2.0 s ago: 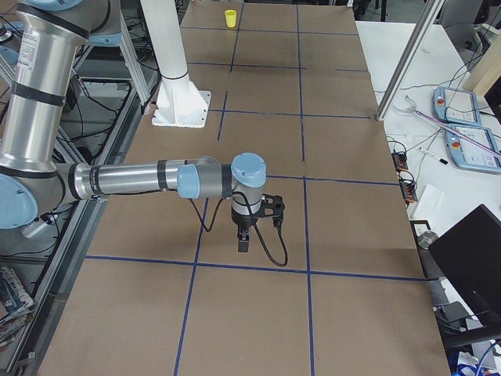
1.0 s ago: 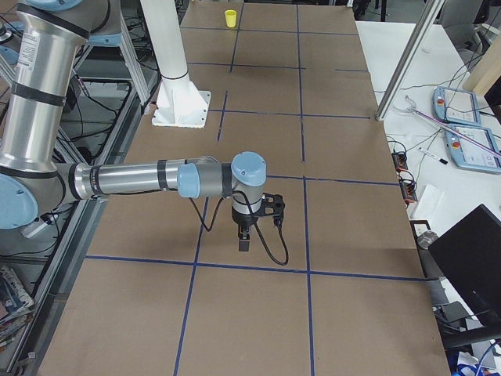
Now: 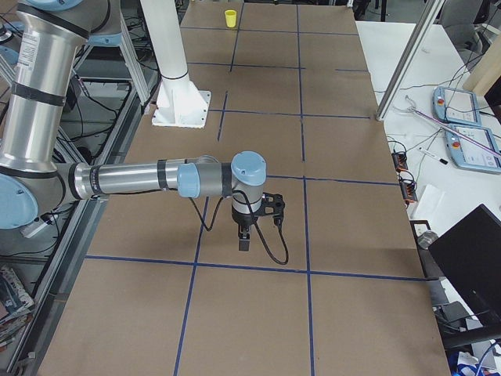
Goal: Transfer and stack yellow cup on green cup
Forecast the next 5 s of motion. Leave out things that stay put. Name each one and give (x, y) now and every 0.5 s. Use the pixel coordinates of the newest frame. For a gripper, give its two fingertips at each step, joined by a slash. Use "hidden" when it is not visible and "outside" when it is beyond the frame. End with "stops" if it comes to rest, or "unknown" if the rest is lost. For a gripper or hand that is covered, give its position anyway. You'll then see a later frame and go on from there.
robot's left gripper: outside/(273, 7) (262, 9)/(268, 19) (252, 9)/(261, 16) (237, 12)/(249, 16) (222, 19)/(235, 23) (221, 21)/(233, 24) (222, 20)/(233, 23) (223, 20)/(234, 23) (224, 20)/(235, 22) (226, 19)/(235, 21) (228, 11)/(236, 13)

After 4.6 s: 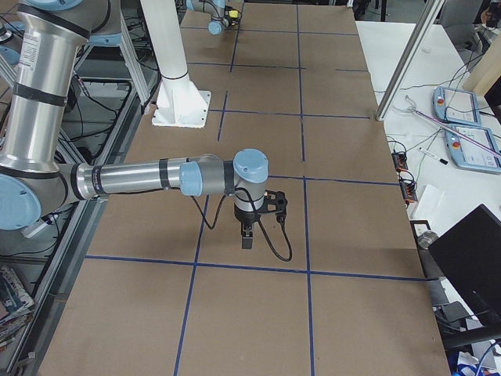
robot's left gripper: (227, 19)/(235, 21) (229, 10)/(237, 12) (247, 5)/(255, 8) outside/(272, 4) outside outside outside/(336, 6) (337, 27)/(336, 34) (323, 46)/(324, 54) (309, 67)/(310, 75) (304, 76)/(306, 84)
robot's right gripper: (247, 221)/(247, 246) (247, 221)/(246, 246) (247, 222)/(246, 246) (247, 221)/(246, 246) (247, 221)/(246, 246) (251, 214)/(252, 239) (256, 208)/(258, 233) (272, 192)/(275, 216) (289, 165)/(292, 188) (303, 117)/(304, 137) (302, 85)/(301, 102)

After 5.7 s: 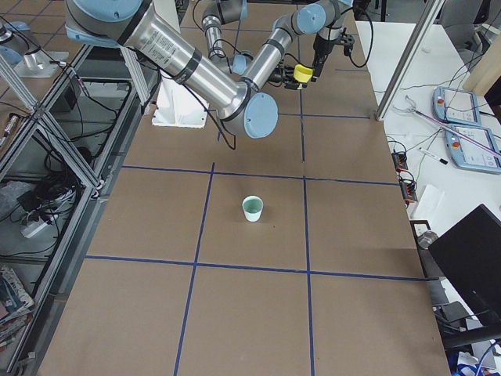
robot's right gripper: (313, 68)/(312, 82) (314, 73)/(315, 85) (312, 71)/(314, 83) (305, 73)/(307, 84) (303, 74)/(305, 83) (299, 75)/(300, 81) (298, 76)/(299, 82) (300, 77)/(302, 83) (301, 76)/(303, 82) (302, 76)/(303, 81) (302, 77)/(303, 77)

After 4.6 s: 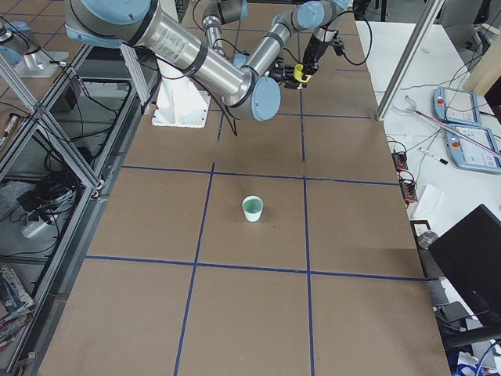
yellow cup: (303, 74) (303, 73) (303, 72) (315, 57) (330, 46) (334, 61) (314, 90) (293, 120) (276, 150) (259, 180) (251, 196)
robot's left gripper: (304, 77)/(305, 85) (304, 77)/(305, 86) (302, 75)/(303, 87) (301, 76)/(302, 88) (302, 76)/(302, 90) (315, 69)/(311, 82) (315, 55)/(311, 66) (309, 33)/(306, 43) (303, 22)/(300, 30) stops
robot's right gripper: (302, 76)/(303, 81) (302, 77)/(302, 77) (303, 75)/(303, 75) (315, 59)/(315, 60) (335, 42)/(335, 42) (338, 60)/(338, 61) (317, 91)/(317, 92) (293, 123)/(293, 123) (269, 161)/(269, 162) (256, 191)/(256, 191) (252, 201)/(252, 202)

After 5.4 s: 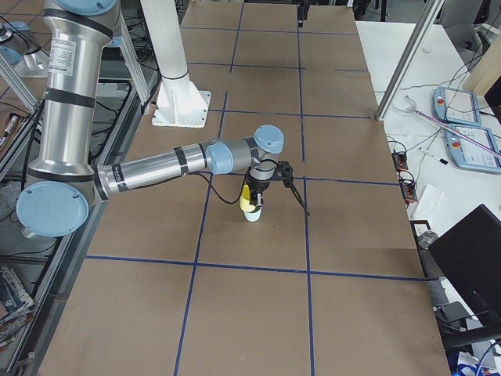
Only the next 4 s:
robot's left gripper: (301, 22)/(297, 28) (301, 22)/(297, 28) (301, 21)/(297, 28) (303, 18)/(298, 25) (306, 1)/(299, 8) outside outside stops
robot's right gripper: (252, 202)/(252, 203) (257, 201)/(257, 201) (256, 196)/(259, 208) (255, 200)/(259, 222) (242, 223)/(242, 249) (240, 225)/(239, 252) stops

